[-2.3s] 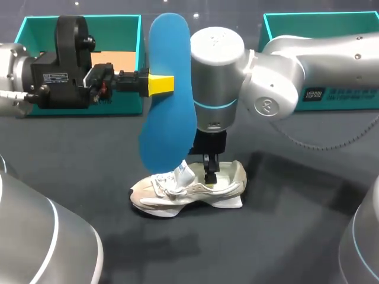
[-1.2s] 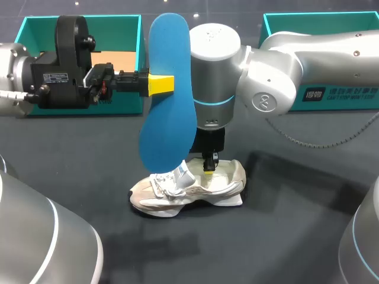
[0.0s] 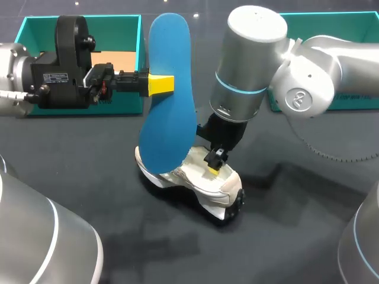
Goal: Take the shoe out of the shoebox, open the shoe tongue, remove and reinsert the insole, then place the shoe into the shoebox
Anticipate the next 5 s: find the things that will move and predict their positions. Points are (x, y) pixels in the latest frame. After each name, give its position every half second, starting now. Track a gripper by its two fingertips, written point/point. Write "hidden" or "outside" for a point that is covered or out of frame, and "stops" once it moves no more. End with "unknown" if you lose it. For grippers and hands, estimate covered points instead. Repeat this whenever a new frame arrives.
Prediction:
white sneaker: (190, 179) (194, 175) (198, 170) (197, 171) (196, 173) (197, 175) stops
robot's right gripper: (213, 173)/(214, 172) (213, 172)/(215, 172) (214, 174)/(215, 174) (211, 180)/(213, 180) (209, 183)/(211, 183) (210, 186)/(212, 186) (210, 188)/(212, 188) (211, 188)/(212, 188) (205, 186)/(216, 187) (197, 171)/(225, 177) (214, 160)/(241, 168)

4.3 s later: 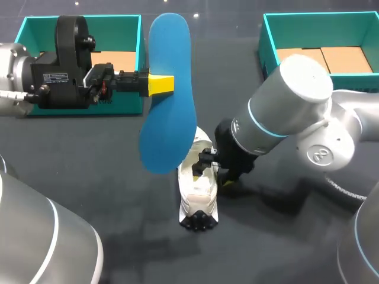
blue and black insole: (169, 96) (169, 96) (169, 96) (169, 96) (169, 96) (168, 92) (165, 84) (167, 79) (174, 94) (175, 92) (178, 96)
robot's left gripper: (173, 81)/(173, 82) (173, 81)/(173, 82) (173, 81)/(173, 82) (173, 81)/(173, 82) (173, 81)/(173, 82) (172, 77)/(172, 78) (166, 81)/(166, 83) (170, 77)/(170, 79) (177, 103)/(177, 105) (180, 101)/(180, 102) (182, 113)/(181, 115)
robot's right gripper: (194, 178)/(219, 181) (209, 162)/(236, 170) (212, 143)/(235, 155) (223, 136)/(238, 152) (225, 121)/(231, 140) (230, 114)/(232, 137) (232, 107)/(231, 132) (233, 107)/(231, 132) (233, 101)/(230, 127) stops

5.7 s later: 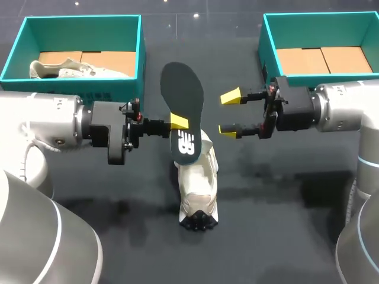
blue and black insole: (183, 111) (189, 116) (192, 117) (194, 115) (194, 115) (194, 116) (194, 116) (194, 121) (194, 125) stops
robot's left gripper: (187, 126)/(187, 127) (194, 129)/(194, 130) (197, 130)/(197, 131) (199, 129)/(199, 130) (200, 129)/(199, 130) (199, 129)/(199, 130) (195, 121)/(194, 131) (171, 98)/(157, 124) (165, 89)/(146, 113) (174, 59)/(145, 82) (177, 48)/(145, 71)
robot's right gripper: (220, 100)/(219, 127) (204, 101)/(204, 125) (198, 105)/(199, 117) (195, 107)/(195, 114) (193, 111)/(193, 113) (192, 112)/(192, 113) (192, 114)/(192, 116) (193, 124)/(193, 126) stops

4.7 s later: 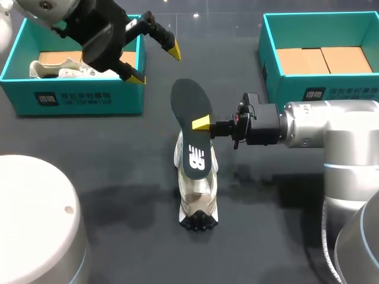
robot's left gripper: (177, 58)/(146, 79) (186, 39)/(150, 61) (209, 35)/(168, 49) (217, 41)/(175, 47) (215, 41)/(173, 45) (191, 53)/(149, 60) (171, 65)/(132, 80) (164, 62)/(131, 85) (146, 82)/(118, 105) (135, 81)/(119, 110) (136, 92)/(125, 122)

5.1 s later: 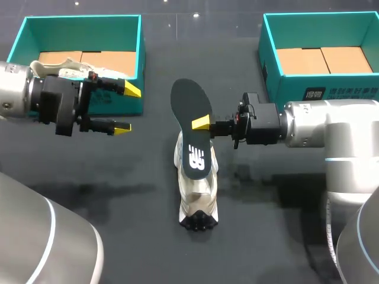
blue and black insole: (193, 128) (190, 132) (188, 132) (187, 134) (186, 134) (186, 133) (185, 133) (179, 135) (163, 144) (155, 163) (154, 174)
robot's left gripper: (140, 97)/(132, 127) (159, 104)/(156, 133) (172, 110)/(171, 129) (182, 113)/(180, 126) (186, 116)/(185, 124) (188, 118)/(187, 123) (189, 120)/(189, 122) (181, 120)/(180, 122) (165, 129)/(165, 131) (157, 148)/(157, 149) (157, 164)/(157, 166)
robot's right gripper: (191, 125)/(191, 126) (187, 130)/(187, 131) (186, 128)/(186, 130) (184, 130)/(184, 132) (184, 129)/(184, 131) (184, 129)/(184, 130) (184, 128)/(184, 131) (197, 119)/(197, 141) (221, 122)/(221, 143) (227, 122)/(226, 142) (234, 138)/(236, 145)

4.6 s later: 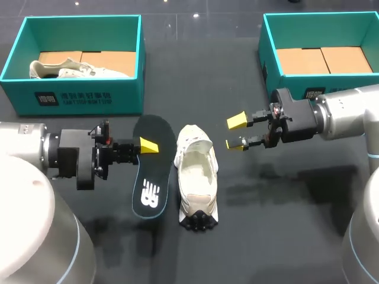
blue and black insole: (154, 166) (154, 176) (155, 192) (154, 194) (158, 186) (167, 182) (170, 180) (172, 179) (175, 179) (176, 182) (179, 183)
robot's left gripper: (157, 152)/(157, 153) (157, 164)/(157, 166) (164, 184)/(164, 186) (161, 188)/(160, 191) (171, 183)/(171, 186) (179, 182)/(178, 184) (180, 181)/(179, 184) (183, 182)/(183, 184) (185, 183)/(185, 185) (186, 183)/(185, 185) (189, 187)/(189, 189)
robot's right gripper: (228, 125)/(227, 143) (234, 136)/(236, 144) (234, 161)/(236, 157) (233, 164)/(234, 156) (237, 190)/(237, 170) (235, 201)/(237, 177) (233, 203)/(235, 175) (232, 204)/(231, 174) (230, 199)/(230, 170) (227, 203)/(226, 174) (226, 205)/(226, 175)

